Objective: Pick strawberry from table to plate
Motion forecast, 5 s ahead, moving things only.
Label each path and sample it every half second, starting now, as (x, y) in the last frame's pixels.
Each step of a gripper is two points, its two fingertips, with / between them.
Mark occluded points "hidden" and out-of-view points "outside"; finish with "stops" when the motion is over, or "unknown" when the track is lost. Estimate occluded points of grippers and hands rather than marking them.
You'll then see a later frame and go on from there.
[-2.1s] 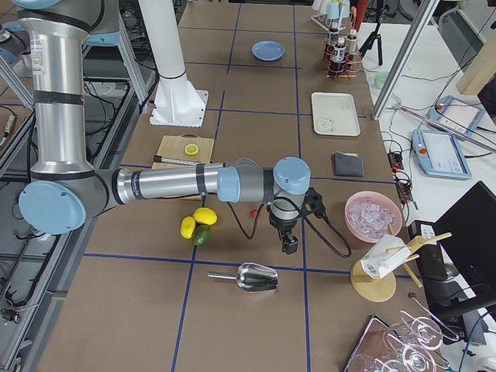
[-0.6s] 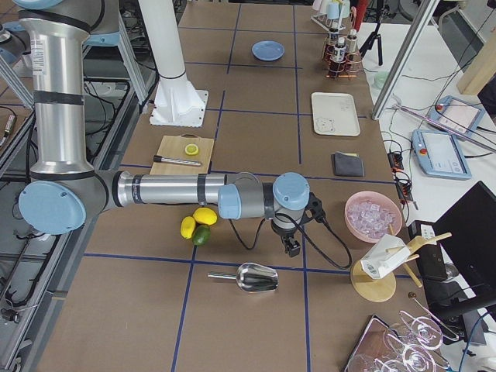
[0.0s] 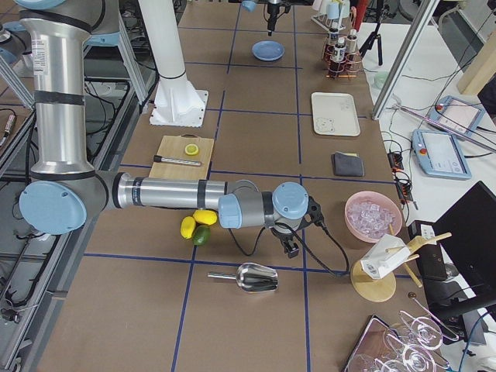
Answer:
blue plate: (268, 50) (268, 50) (269, 51) (270, 53) (272, 55) (266, 73) (256, 104) (257, 110) stops
robot's left gripper: (272, 33)/(269, 37) (271, 40)/(269, 45) (271, 44)/(269, 48) (270, 46)/(270, 46) (272, 46)/(272, 47) (266, 72)/(266, 72) (253, 101)/(253, 101) (256, 100)/(256, 100) (256, 100)/(256, 100) (259, 97)/(259, 99) (266, 80)/(266, 83)
robot's right gripper: (275, 226)/(287, 250) (275, 227)/(287, 251) (275, 227)/(287, 251) (275, 226)/(287, 251) (275, 226)/(287, 250) (275, 226)/(287, 250) (275, 225)/(287, 250) (275, 225)/(287, 250) (275, 225)/(287, 249) (276, 221)/(288, 245) (275, 206)/(281, 230)

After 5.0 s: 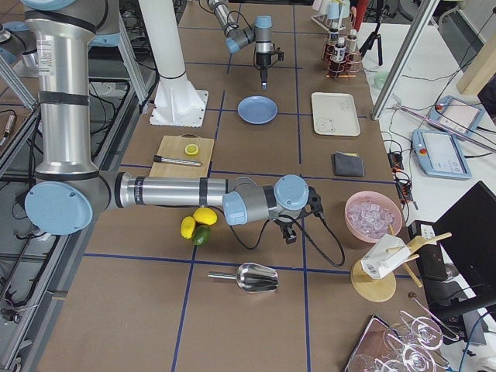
red strawberry: hidden hidden hidden hidden (254, 213) (255, 211) (256, 182) (257, 148) (257, 122) (255, 114) (253, 106)
robot's left gripper: (266, 80)/(266, 83) (267, 75)/(268, 77) (267, 74)/(268, 76) (267, 74)/(268, 76) (267, 73)/(268, 75) (267, 72)/(267, 74) (267, 70)/(267, 72) (269, 64)/(268, 67) (269, 59)/(268, 62) stops
robot's right gripper: (275, 206)/(281, 230) (268, 202)/(269, 224) (260, 204)/(262, 225) (254, 207)/(255, 226) (254, 211)/(254, 222) (255, 207)/(256, 214) (263, 179)/(264, 186) (264, 138)/(264, 145) (253, 108)/(253, 113) (253, 102)/(253, 106) (254, 106)/(253, 110)

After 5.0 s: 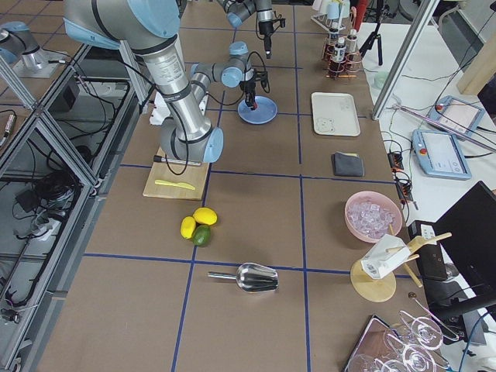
robot's left gripper: (269, 57)/(268, 60) (269, 57)/(268, 60) (269, 57)/(268, 60) (269, 57)/(268, 60) (269, 57)/(268, 60) (269, 57)/(268, 60) (271, 51)/(270, 55) (278, 23)/(273, 27) outside/(275, 2) outside outside
robot's right gripper: (254, 106)/(253, 110) (258, 107)/(257, 111) (259, 109)/(258, 113) (259, 110)/(258, 114) (259, 110)/(258, 114) (260, 107)/(258, 115) (267, 102)/(264, 115) (278, 130)/(279, 146) (282, 172)/(287, 192) (263, 219)/(270, 246) (253, 229)/(259, 257)

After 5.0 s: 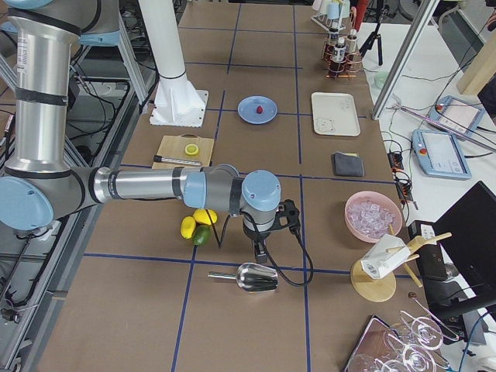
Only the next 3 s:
robot's right gripper: (253, 229)/(259, 257) (253, 229)/(259, 257) (252, 232)/(258, 260) (251, 235)/(256, 262) (250, 236)/(255, 264) (254, 244)/(261, 271) (254, 245)/(262, 272)

